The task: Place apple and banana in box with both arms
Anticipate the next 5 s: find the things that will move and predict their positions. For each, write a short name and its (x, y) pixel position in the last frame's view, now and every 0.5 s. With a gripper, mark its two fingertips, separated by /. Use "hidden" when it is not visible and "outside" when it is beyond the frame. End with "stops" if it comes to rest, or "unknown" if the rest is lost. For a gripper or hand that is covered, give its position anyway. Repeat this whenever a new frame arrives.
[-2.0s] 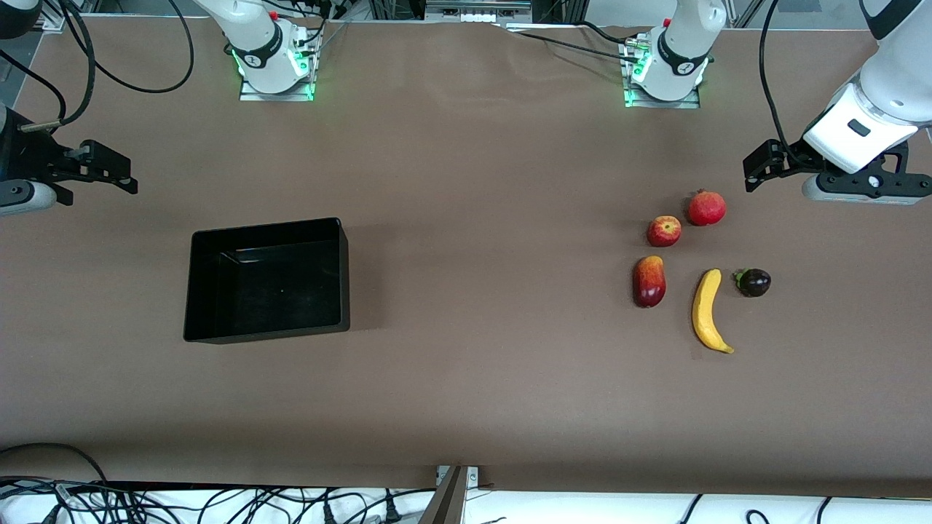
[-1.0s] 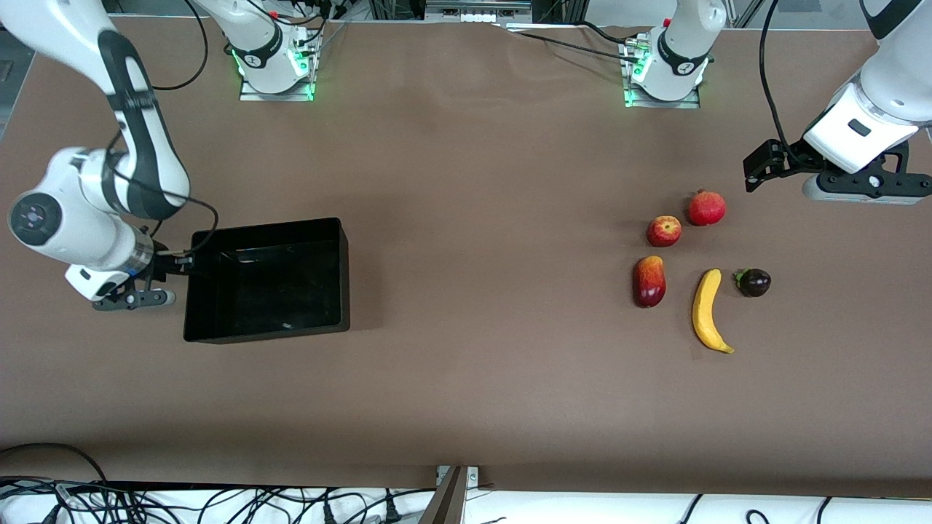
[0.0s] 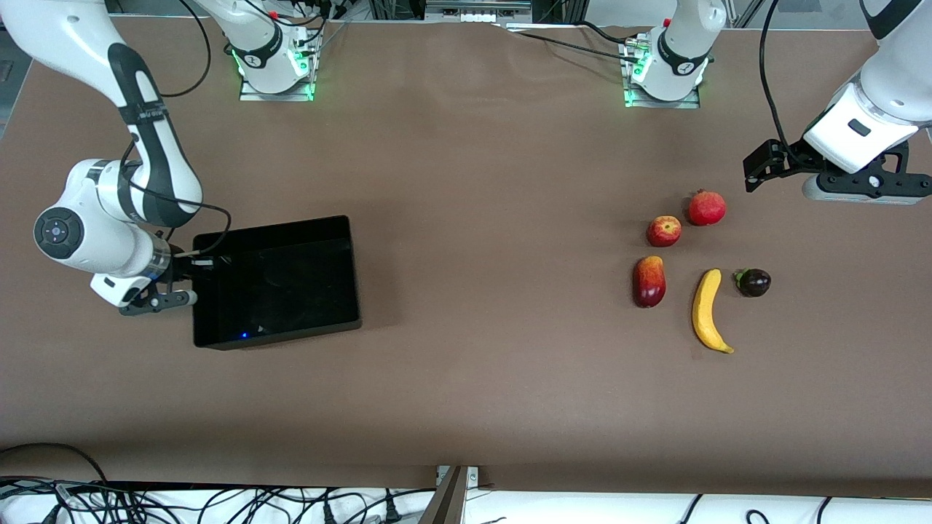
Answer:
black box: (275, 282) (406, 271) (492, 267) (526, 272) (555, 277) stops
robot's left gripper: (748, 188)/(807, 191) (748, 188)/(807, 191) (748, 188)/(807, 191) (746, 188)/(805, 191) (715, 192)/(766, 197) (669, 226)/(711, 231) (645, 225)/(683, 230) (639, 232)/(676, 238) (645, 234)/(670, 238) (657, 236)/(686, 241) (579, 250)/(608, 251)
robot's right gripper: (206, 275)/(207, 275) (303, 277)/(305, 277) (444, 249)/(445, 249) (478, 252)/(480, 252) (480, 253)/(491, 254) (393, 270)/(438, 269) (250, 244)/(304, 240) (195, 202)/(247, 198) (142, 208)/(195, 201) (130, 205)/(186, 198) (121, 205)/(178, 199)

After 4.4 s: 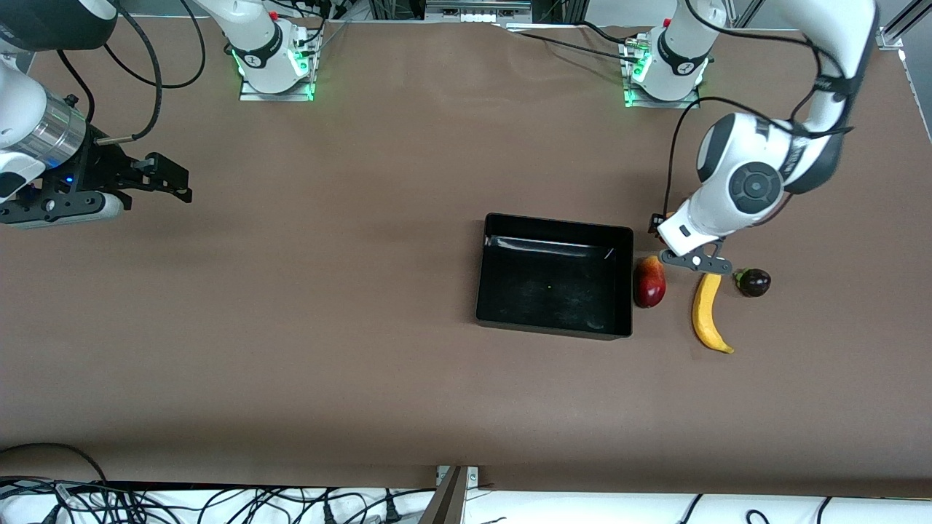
yellow banana: (708, 311) (708, 311) (708, 311) (708, 311) (708, 311) (708, 311) (709, 313) (667, 299) (585, 281) (540, 276) (539, 278)
robot's left gripper: (656, 234)/(684, 239) (596, 244)/(625, 246) (568, 261)/(594, 262) (573, 270)/(614, 270) (676, 304)/(720, 301) (676, 311)/(711, 313) (690, 314)/(704, 315) (665, 303)/(681, 306) (543, 266)/(558, 267) (524, 274)/(539, 275) (537, 292)/(577, 294)

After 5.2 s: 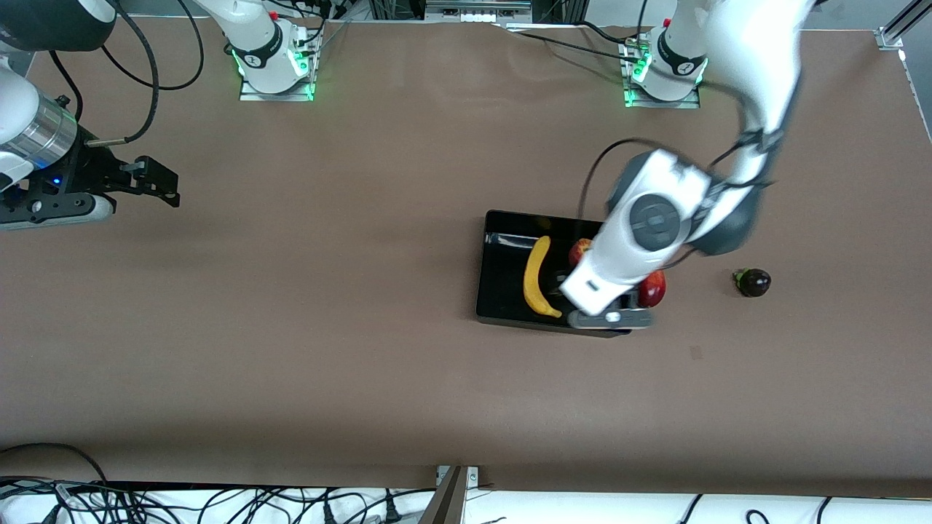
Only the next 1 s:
robot's left gripper: (564, 292)/(609, 292) (661, 250)/(716, 255) (740, 201)/(800, 207)

